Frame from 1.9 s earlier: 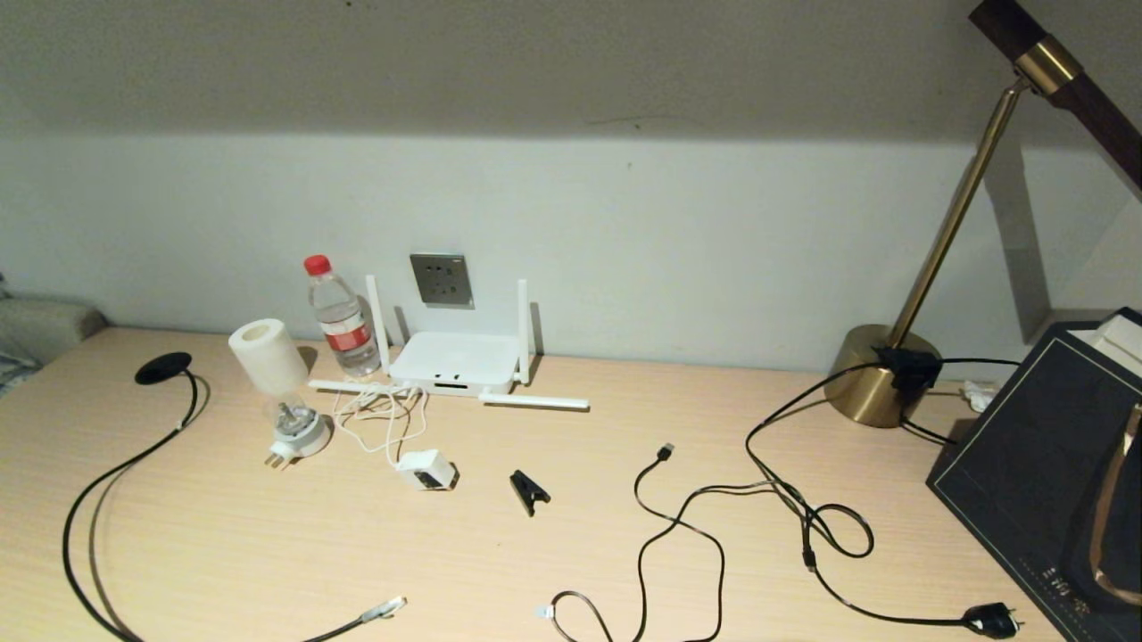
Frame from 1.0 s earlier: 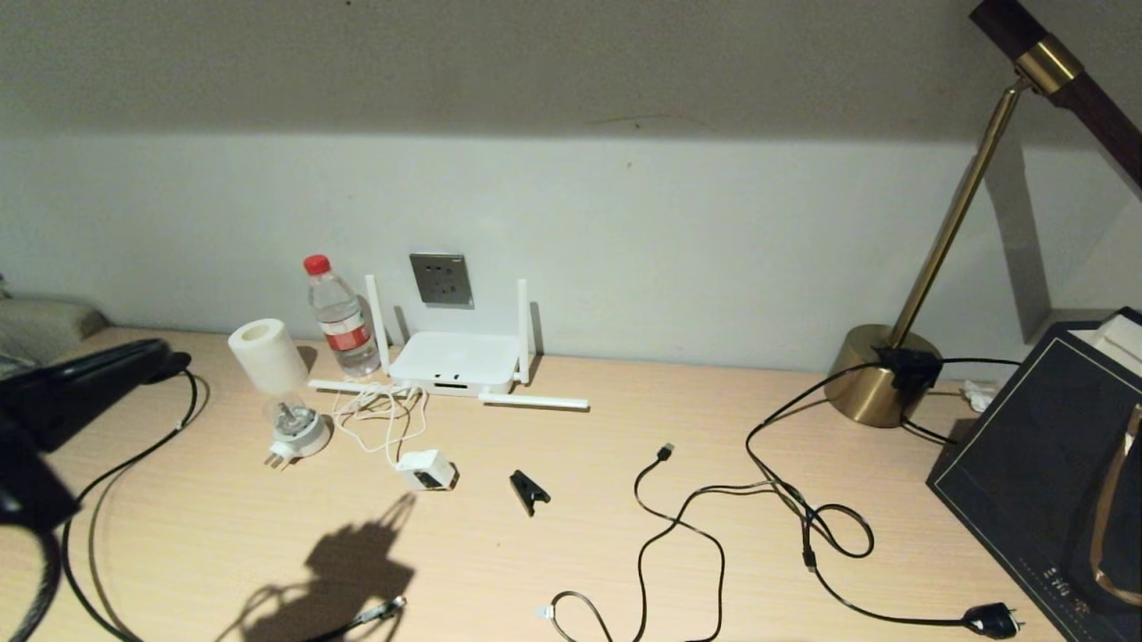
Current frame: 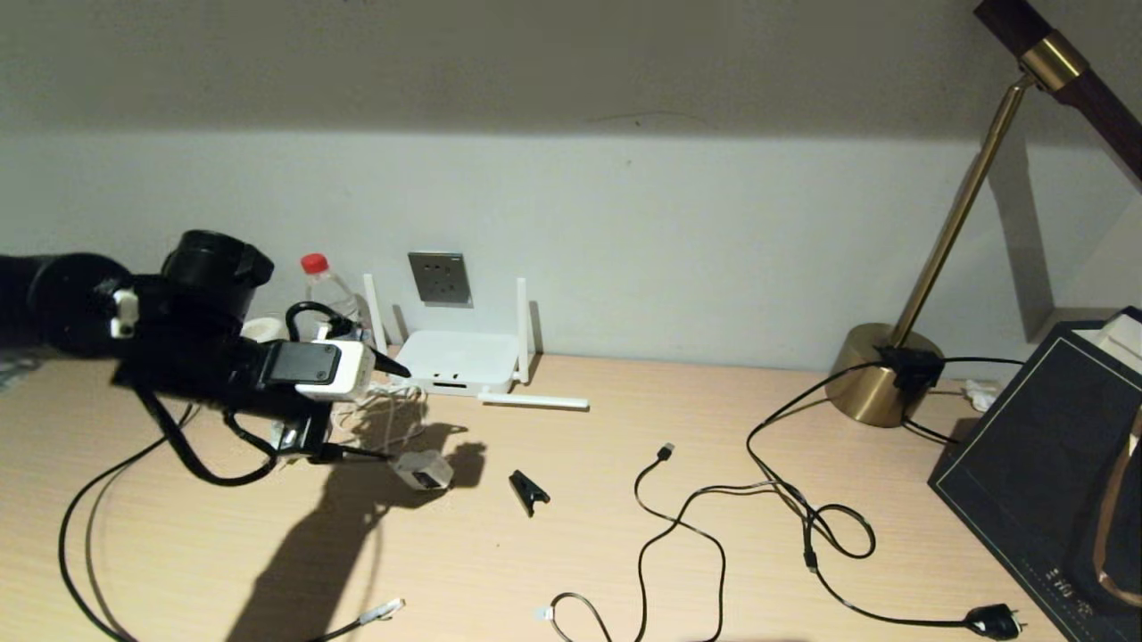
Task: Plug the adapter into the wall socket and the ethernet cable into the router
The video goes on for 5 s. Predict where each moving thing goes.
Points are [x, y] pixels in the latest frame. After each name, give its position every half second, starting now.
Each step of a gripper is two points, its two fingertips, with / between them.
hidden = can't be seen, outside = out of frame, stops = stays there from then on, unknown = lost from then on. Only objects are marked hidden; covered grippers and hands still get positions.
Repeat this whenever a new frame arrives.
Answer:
white power adapter: [426, 471] [426, 471] [426, 471] [426, 471] [426, 471] [428, 467] [429, 464] [431, 458] [429, 427] [366, 349] [362, 339]
robot's left gripper: [405, 375]/[390, 454] [425, 436]/[387, 518] [437, 431]/[410, 509] [437, 433]/[412, 508] [437, 433]/[415, 505] [441, 431]/[422, 501] [441, 438]/[426, 497] [439, 455]/[435, 474] [451, 421]/[448, 441] [379, 346]/[386, 360] [366, 341]/[381, 341]

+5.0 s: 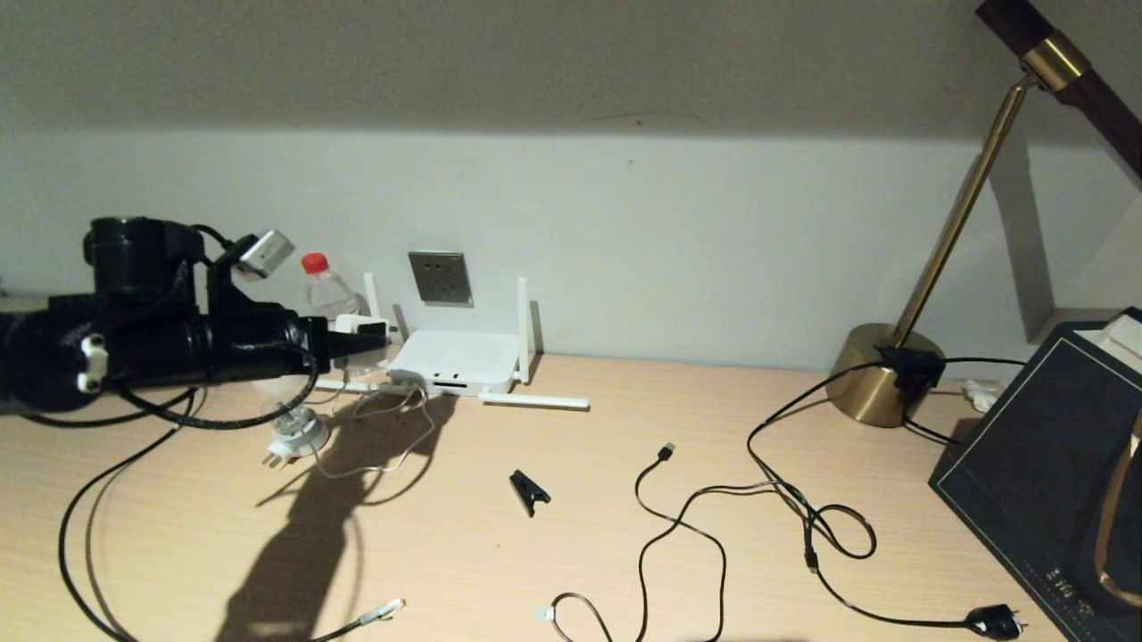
white power adapter: [362, 339] [406, 322] [412, 297] [412, 301] [409, 297] [404, 292] [405, 289] [409, 287] [414, 287] stops
robot's left gripper: [366, 341]/[381, 341] [406, 317]/[424, 320] [415, 294]/[433, 297] [415, 299]/[433, 302] [413, 293]/[431, 296] [405, 284]/[423, 286] [409, 284]/[427, 286] [413, 284]/[430, 286] [420, 285]/[438, 286] stops

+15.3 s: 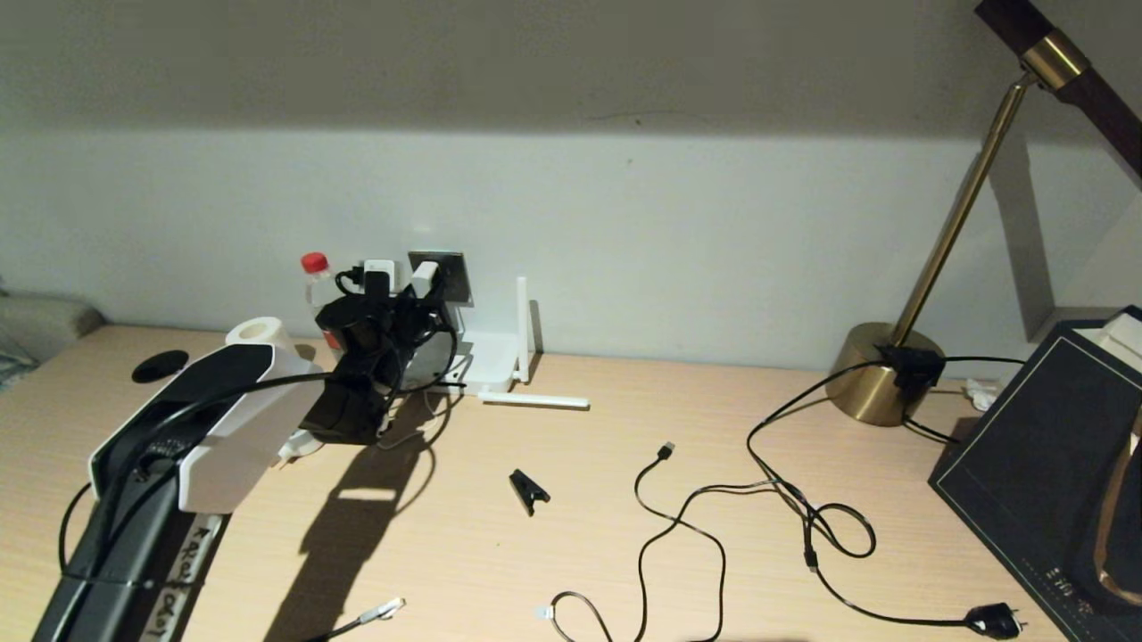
robot's left gripper: [427, 276]/[444, 277] [427, 277]/[443, 278] [427, 283]/[443, 284] [428, 282]/[444, 282] [423, 275]/[440, 275] [424, 279]/[441, 278] [417, 279]/[451, 278] [413, 277]/[456, 276] [416, 284]/[465, 283] stops

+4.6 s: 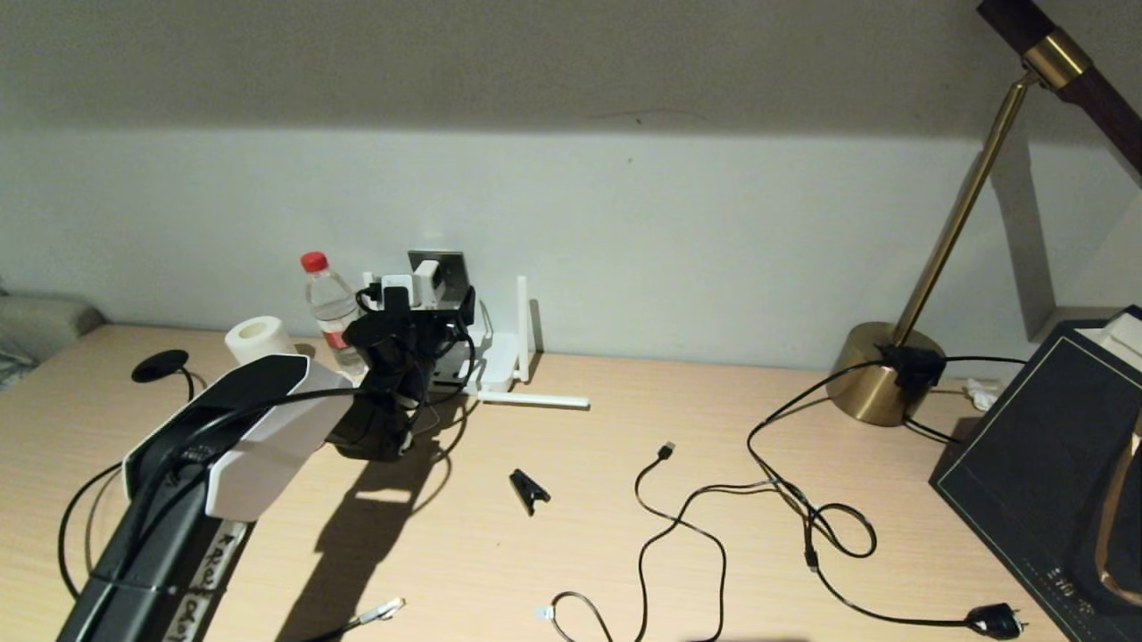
robot's left gripper: [418, 286]/[476, 286] [408, 281]/[470, 281] [379, 274]/[446, 272] [375, 260]/[445, 259] [355, 228]/[438, 228] [315, 272]/[393, 238] [365, 458]/[421, 456] [385, 464]/[450, 533] [358, 544]/outside [351, 564]/outside [361, 564]/outside

